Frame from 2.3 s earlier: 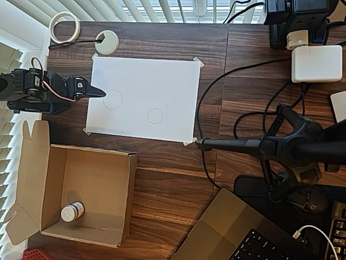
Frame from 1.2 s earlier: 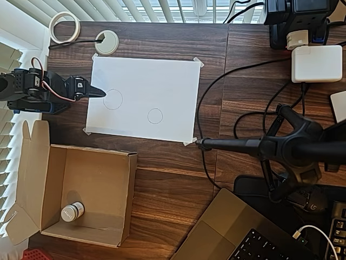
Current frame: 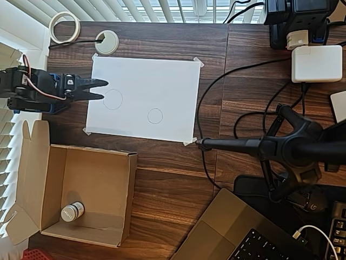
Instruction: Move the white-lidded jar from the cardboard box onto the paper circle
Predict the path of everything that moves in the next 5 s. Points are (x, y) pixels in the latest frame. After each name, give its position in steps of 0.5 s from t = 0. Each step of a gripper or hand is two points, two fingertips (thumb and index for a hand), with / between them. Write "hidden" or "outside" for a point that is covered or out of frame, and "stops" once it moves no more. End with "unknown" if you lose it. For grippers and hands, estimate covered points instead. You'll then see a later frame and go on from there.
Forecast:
white-lidded jar: (72, 212) (72, 212) (72, 212) (72, 212) (72, 212) (72, 212) (72, 212) (72, 212) hidden hidden (65, 198)
gripper: (104, 97)/(112, 87) (85, 125)/(97, 111) (64, 183)/(85, 174) (61, 216)/(81, 209) (51, 228)/(74, 217) (58, 225)/(80, 213) (65, 222)/(86, 210) (67, 223)/(83, 213) (70, 218)/(76, 214) (69, 213)/(89, 199) (60, 218)/(85, 202)

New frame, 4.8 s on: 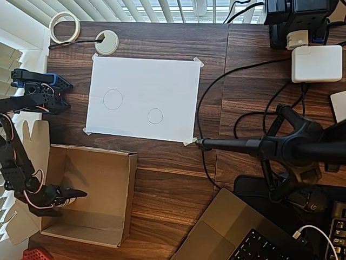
white-lidded jar: (65, 198) (65, 198) (68, 201) (71, 204) (73, 207) (73, 207) (73, 207) (73, 207) (73, 207) (71, 209) (72, 184)
gripper: (63, 215)/(86, 199) (54, 227)/(83, 211) (45, 234)/(78, 219) (44, 236)/(78, 222) (50, 236)/(82, 224) (55, 235)/(83, 228) (59, 218)/(84, 209) (66, 214)/(88, 204) (66, 214)/(83, 208) (67, 217)/(80, 212) (67, 218)/(74, 216)

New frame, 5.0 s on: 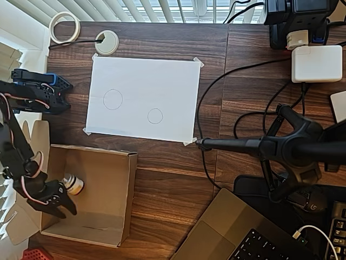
white-lidded jar: (72, 184) (78, 171) (84, 159) (84, 159) (84, 159) (84, 159) (84, 159) (84, 159) (133, 126) (150, 116) (153, 116)
human hand: outside outside outside outside outside outside outside (71, 169)/(75, 159) (127, 135)/(138, 119) (146, 124)/(155, 107) outside
gripper: (67, 218)/(74, 216) (62, 222)/(68, 218) (93, 165)/(95, 161) (109, 114)/(110, 112) (105, 102)/(106, 101) (103, 99)/(103, 99) stops

